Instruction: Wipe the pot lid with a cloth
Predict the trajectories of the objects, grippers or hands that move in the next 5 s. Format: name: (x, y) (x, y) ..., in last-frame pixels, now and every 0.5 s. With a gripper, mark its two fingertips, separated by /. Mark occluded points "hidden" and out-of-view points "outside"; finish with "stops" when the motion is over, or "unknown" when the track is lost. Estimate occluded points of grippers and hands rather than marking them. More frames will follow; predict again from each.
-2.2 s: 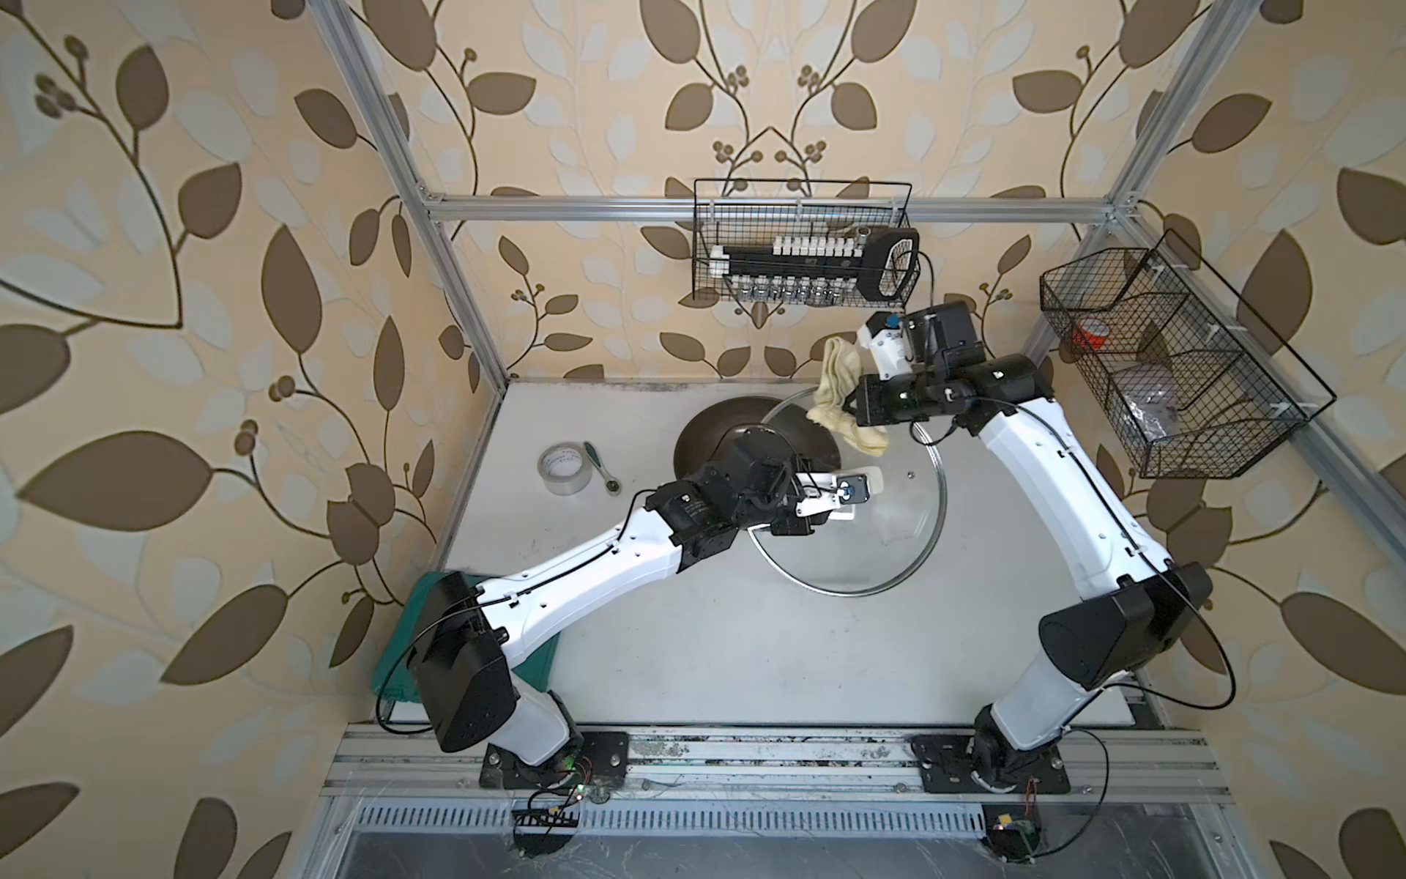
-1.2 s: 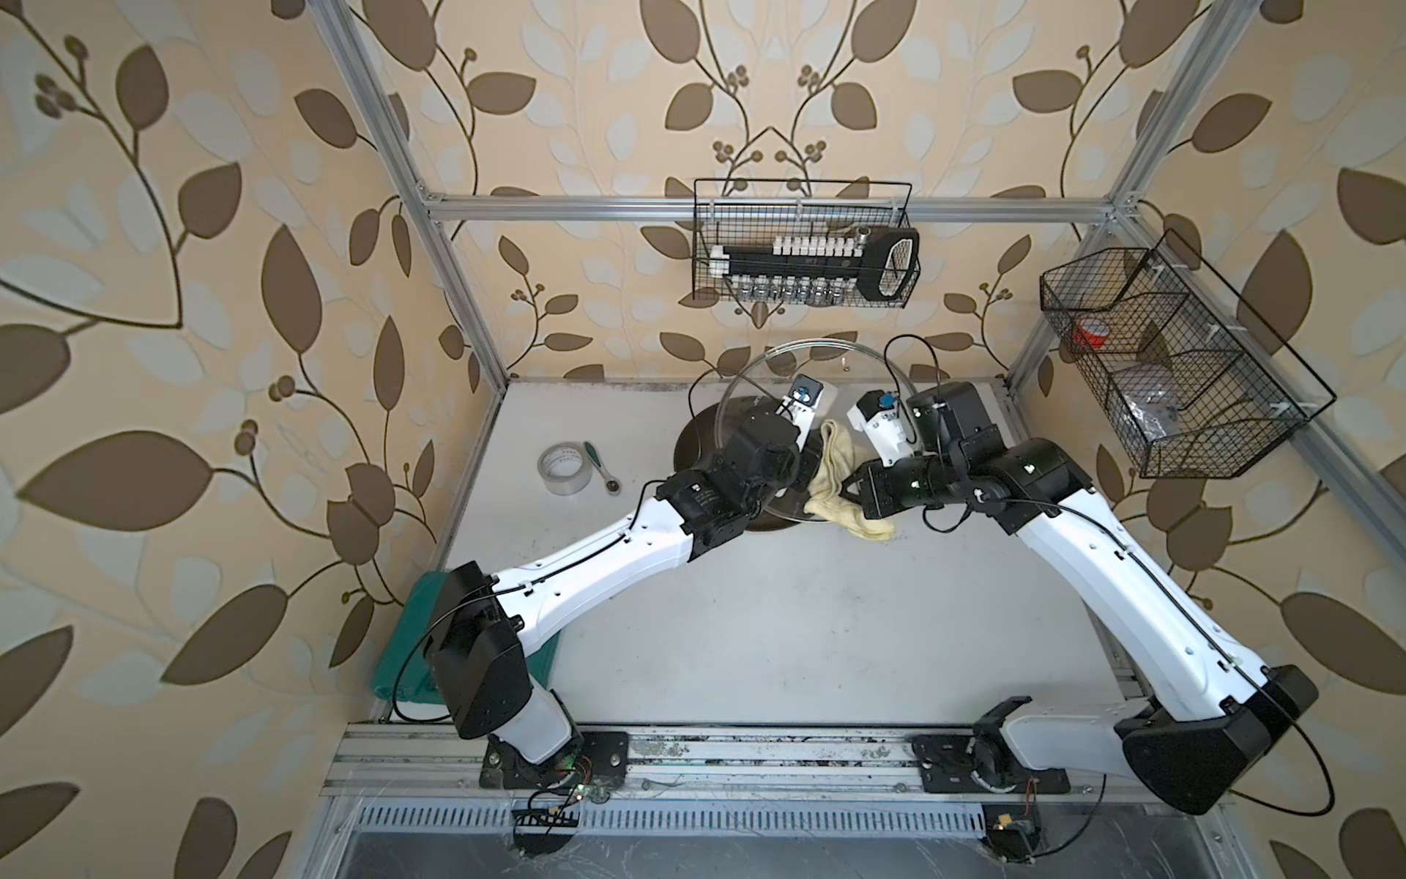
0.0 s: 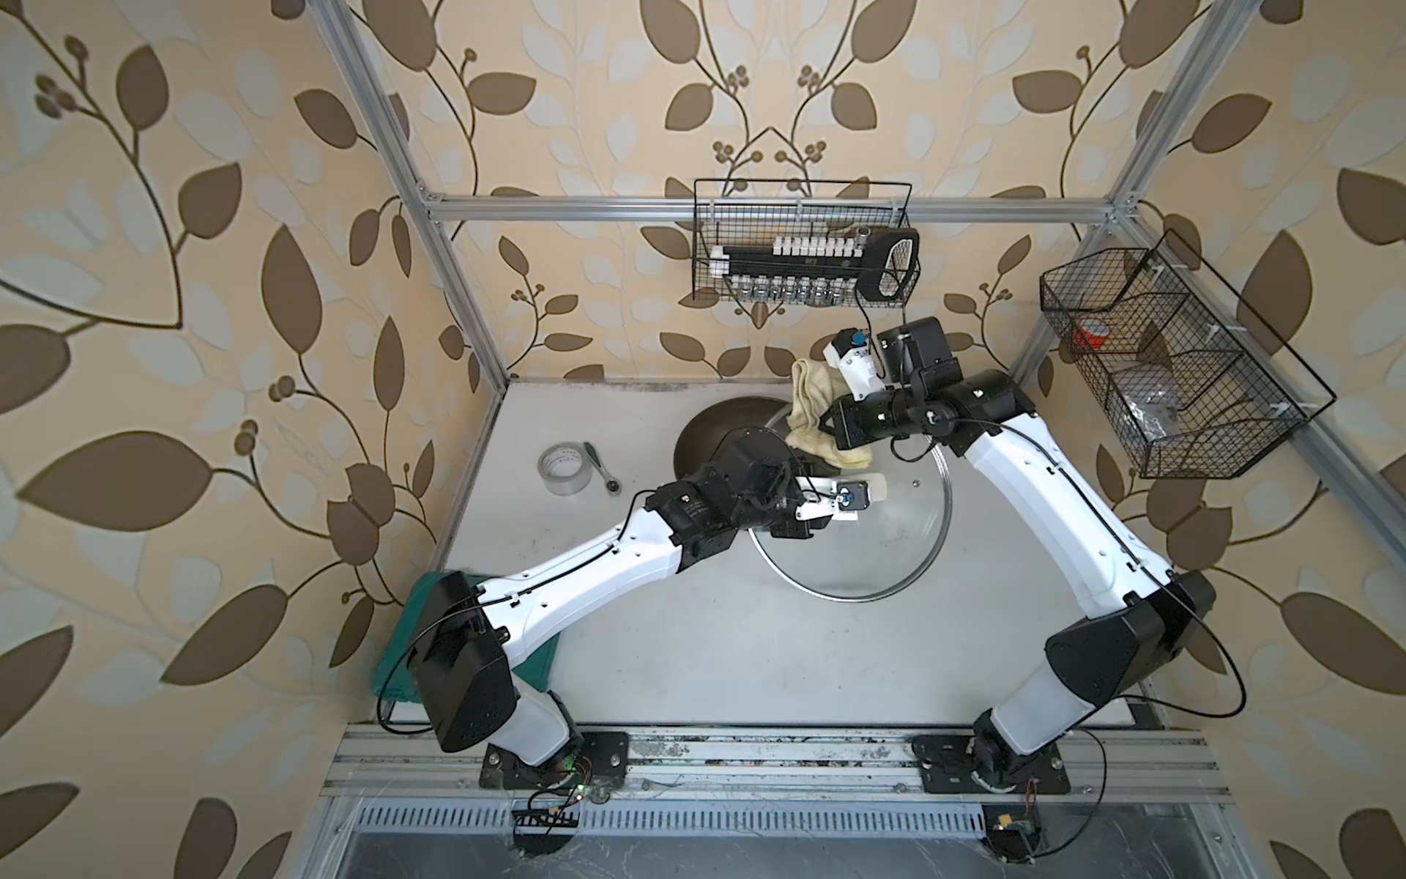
glass pot lid with cream handle: (850, 494) (817, 479) (751, 453) (743, 444) (749, 453) (753, 461) stops
yellow cloth: (822, 415) (936, 407) (951, 457) (914, 519) (916, 547) (934, 554) stops
robot's left gripper: (834, 476)/(837, 505) (801, 460)/(816, 484) (726, 441)/(750, 452) (714, 433)/(739, 442) (719, 440)/(743, 451) (728, 448)/(750, 459) stops
robot's right gripper: (821, 423)/(824, 422) (935, 415)/(938, 415) (948, 461)/(951, 462) (913, 525)/(916, 526) (894, 516)/(943, 535) (909, 501)/(961, 518) (907, 541)/(960, 561) (909, 514)/(961, 531) (905, 476)/(953, 487) stops

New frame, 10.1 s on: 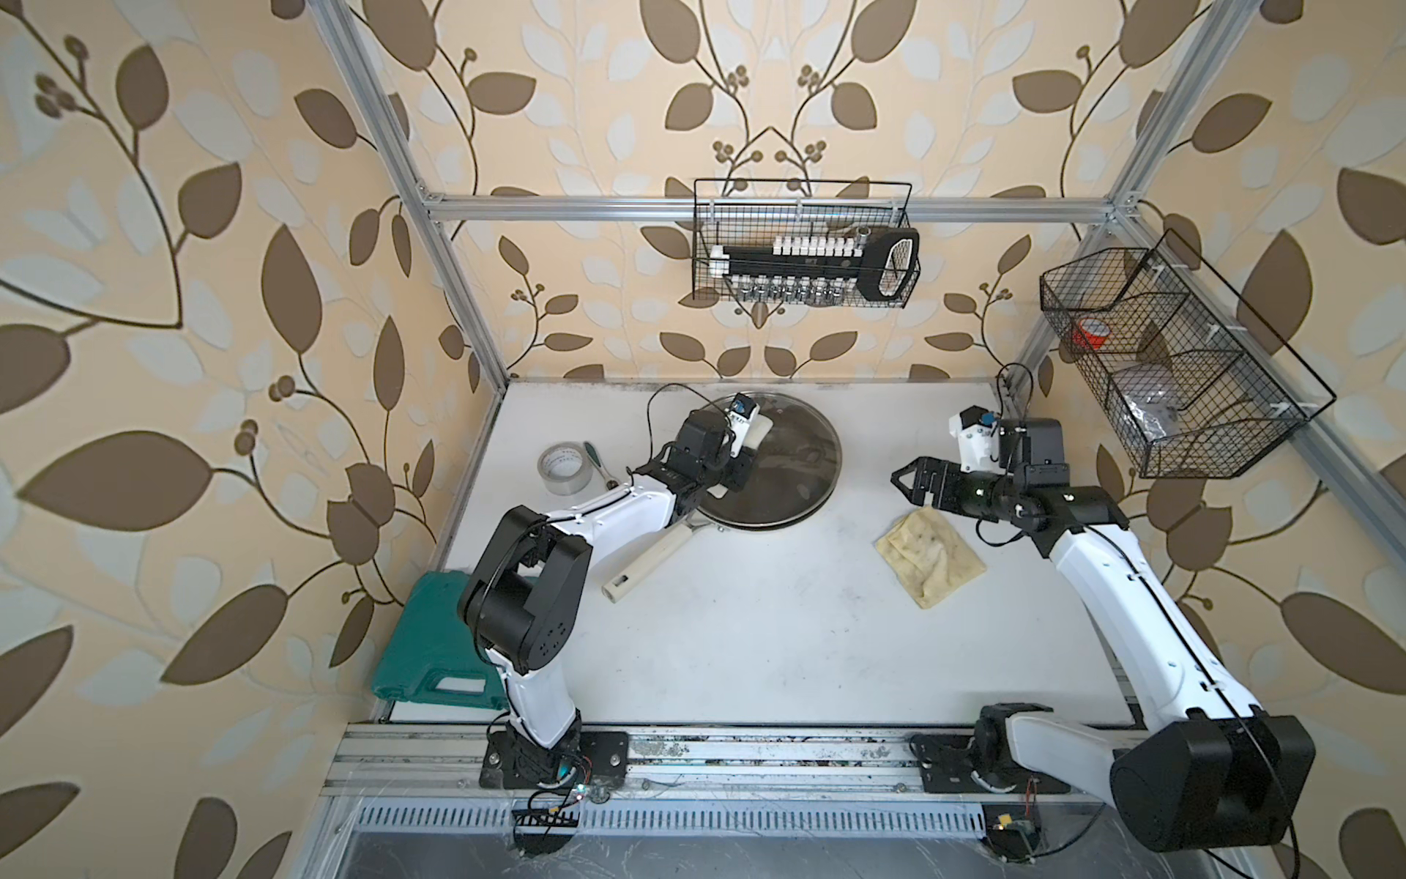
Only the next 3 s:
robot's left gripper: (733, 443)/(752, 453) (729, 438)/(761, 457) (709, 414)/(759, 438) (606, 446)/(664, 458) (541, 517)/(597, 511) (553, 525)/(606, 518) (574, 516)/(624, 513)
robot's right gripper: (893, 478)/(939, 489) (892, 478)/(938, 489) (894, 475)/(939, 486) (906, 469)/(958, 473) (911, 500)/(965, 499) stops

